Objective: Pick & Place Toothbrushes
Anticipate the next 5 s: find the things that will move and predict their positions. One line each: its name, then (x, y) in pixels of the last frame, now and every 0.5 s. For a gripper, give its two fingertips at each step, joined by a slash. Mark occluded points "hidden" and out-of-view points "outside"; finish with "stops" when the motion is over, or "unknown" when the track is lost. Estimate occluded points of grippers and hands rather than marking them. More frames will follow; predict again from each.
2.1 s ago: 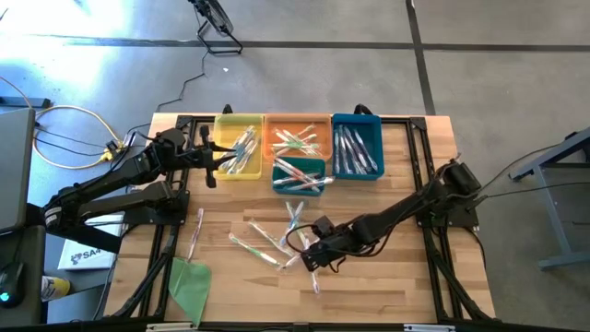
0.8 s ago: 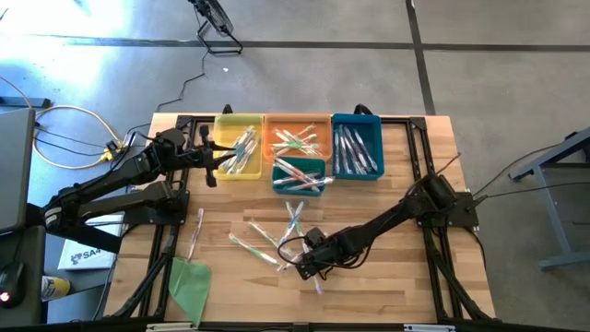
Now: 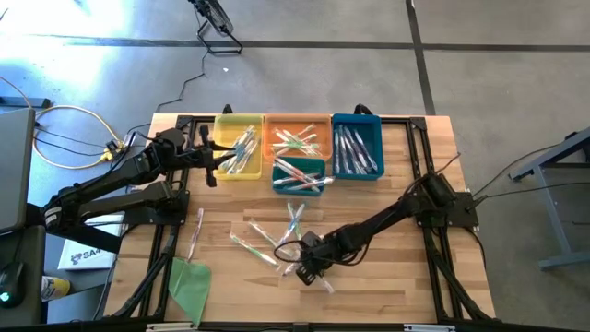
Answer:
purple wrapped toothbrush: (314, 270) (318, 243) (338, 179) (347, 153) (351, 145) (355, 141) (354, 148) stops
robot's right gripper: (307, 266)/(308, 265) (306, 247)/(306, 247) (324, 167)/(325, 167) (341, 134)/(342, 134) (348, 134)/(349, 134) (350, 132)/(351, 132) (352, 142)/(354, 141) (348, 140)/(354, 136) (328, 141)/(331, 138) (316, 144)/(318, 141) (309, 143)/(310, 139)

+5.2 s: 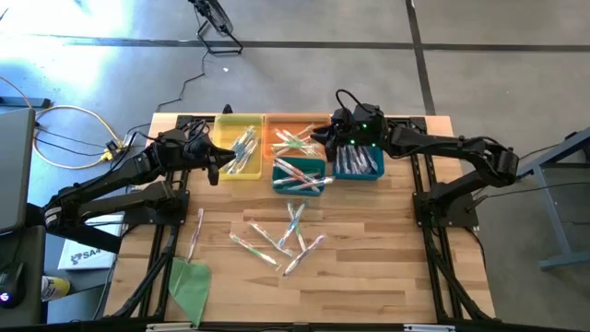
robot's left gripper: (235, 153)/(236, 155) (236, 157)/(237, 160) (236, 157)/(237, 161) (238, 159)/(238, 162) (238, 156)/(239, 159) (238, 153)/(239, 156) (236, 159)/(237, 162) (234, 163)/(235, 167) stops
robot's right gripper: (310, 136)/(313, 132) (307, 144)/(309, 142) (300, 179)/(302, 176) (296, 186)/(296, 182) (298, 204)/(297, 198) (313, 221)/(312, 216) (313, 238)/(312, 227) (315, 244)/(313, 233) stops

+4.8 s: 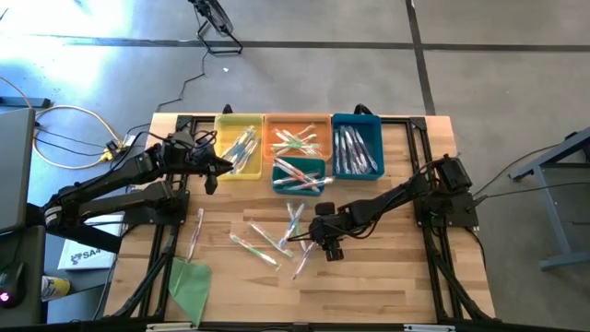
purple wrapped toothbrush: (307, 255) (307, 255) (307, 255) (307, 249) (305, 243) (307, 231) (324, 189) (336, 158) (342, 142) (346, 132) (347, 131)
robot's left gripper: (232, 165)/(233, 168) (232, 164)/(233, 168) (232, 164)/(233, 168) (232, 164)/(233, 168) (232, 164)/(233, 168) (232, 164)/(233, 168) (232, 164)/(233, 167) (229, 156)/(231, 159) (224, 148)/(226, 151) (214, 137)/(217, 140) (212, 136)/(215, 138)
robot's right gripper: (318, 245)/(316, 234) (318, 245)/(316, 234) (318, 245)/(316, 234) (317, 241)/(317, 238) (318, 241)/(318, 240) (315, 232)/(315, 232) (327, 191)/(327, 190) (338, 153)/(338, 152) (353, 142)/(353, 142) (357, 143)/(358, 143) (360, 136)/(360, 136)

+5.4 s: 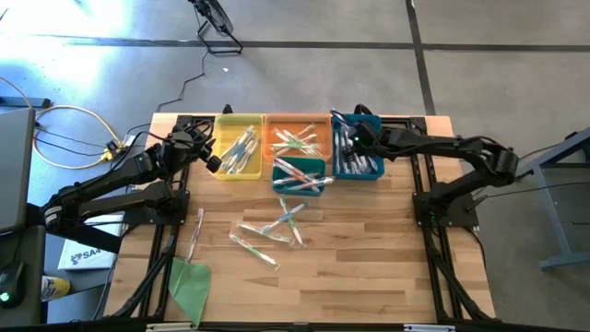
purple wrapped toothbrush: (348, 131) (351, 134) (354, 137) (355, 142) (356, 146) stops
robot's left gripper: (212, 136)/(215, 138) (212, 136)/(215, 138) (212, 136)/(215, 138) (212, 136)/(215, 138) (215, 138)/(218, 141) (217, 139)/(220, 142) (227, 153)/(229, 156) (239, 175)/(240, 178) (256, 207)/(257, 211) (265, 219)/(266, 222) (266, 219)/(266, 223)
robot's right gripper: (357, 144)/(358, 144) (366, 153)/(367, 153) (364, 154)/(369, 152) (363, 153)/(369, 151) (354, 159)/(357, 157) (342, 155)/(342, 155) (328, 171)/(328, 171) (327, 181)/(327, 181) (326, 183)/(326, 183) (324, 193)/(324, 193) (324, 194)/(324, 194)

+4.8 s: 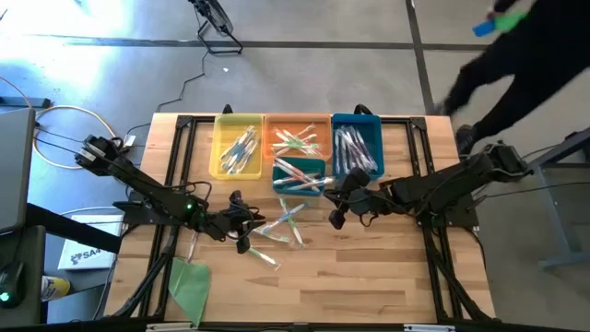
robot's left gripper: (266, 219)/(266, 223) (266, 219)/(267, 224) (265, 211)/(268, 221) (267, 200)/(270, 210) (277, 207)/(280, 217) (274, 216)/(277, 225) (276, 214)/(278, 222) (276, 215)/(277, 224) (277, 218)/(279, 227) (279, 224)/(279, 225) (280, 223)/(280, 223)

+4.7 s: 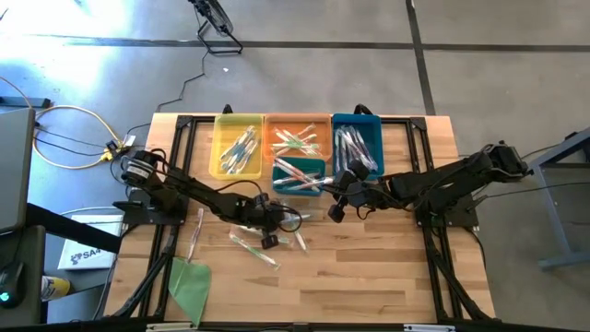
blue wrapped toothbrush: (285, 219) (289, 210) (275, 186) (251, 157) (239, 143) (237, 136) (237, 143) (237, 148) stops
robot's left gripper: (279, 224)/(279, 225) (281, 219)/(281, 219) (270, 193)/(270, 194) (239, 162)/(239, 162) (226, 143)/(227, 144) (230, 137)/(230, 137) (234, 145)/(235, 145) (233, 146)/(237, 149) (237, 149)/(242, 153) (240, 147)/(245, 152) (243, 148)/(248, 153)

